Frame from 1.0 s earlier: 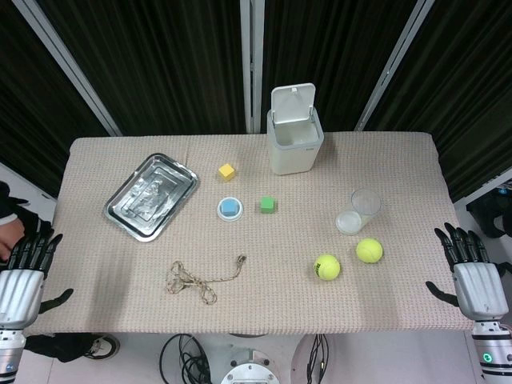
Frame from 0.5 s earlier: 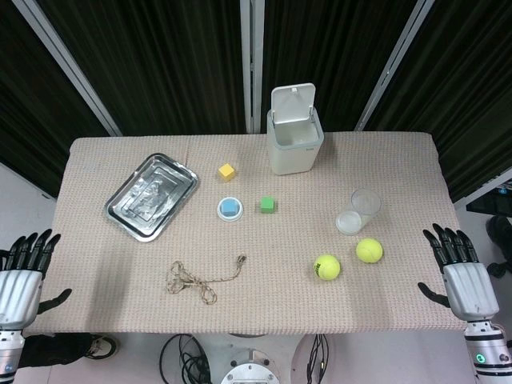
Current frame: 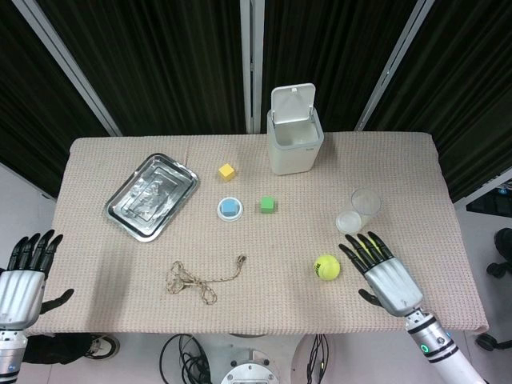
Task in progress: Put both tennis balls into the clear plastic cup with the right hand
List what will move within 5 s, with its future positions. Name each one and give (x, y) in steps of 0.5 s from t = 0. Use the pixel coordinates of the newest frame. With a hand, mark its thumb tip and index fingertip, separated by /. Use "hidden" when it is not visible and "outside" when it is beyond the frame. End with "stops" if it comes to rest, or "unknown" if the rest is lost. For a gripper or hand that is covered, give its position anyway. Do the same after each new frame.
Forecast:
tennis ball with black logo: (326, 267) (326, 267) (328, 269) (330, 250) (344, 213) (361, 196) (362, 204) (355, 216) (352, 221) stops
right robot hand: (359, 291)/(339, 245) (334, 292)/(307, 251) (330, 285)/(314, 258) (330, 265)/(317, 239) (341, 228)/(332, 201) (357, 210)/(351, 183) (366, 219)/(361, 189) (378, 236)/(375, 197) (390, 260)/(391, 219) (382, 268)/(391, 225) (371, 265)/(385, 222)

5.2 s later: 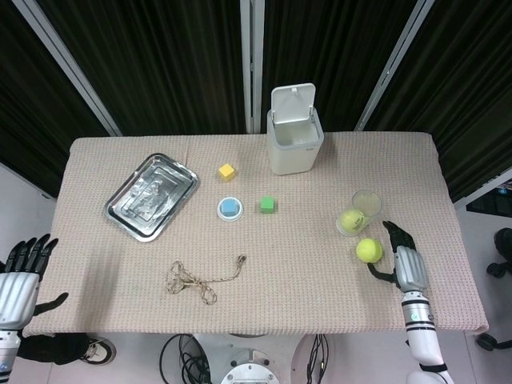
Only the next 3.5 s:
plain yellow tennis ball: (369, 250) (369, 250) (369, 250) (374, 240) (384, 214) (369, 194) (366, 204) (362, 210)
right robot hand: (369, 264)/(383, 222) (366, 264)/(377, 227) (362, 263)/(368, 233) (366, 253)/(371, 225) (375, 229)/(381, 196) (364, 208)/(366, 178) (361, 214)/(366, 173) (390, 234)/(399, 185)

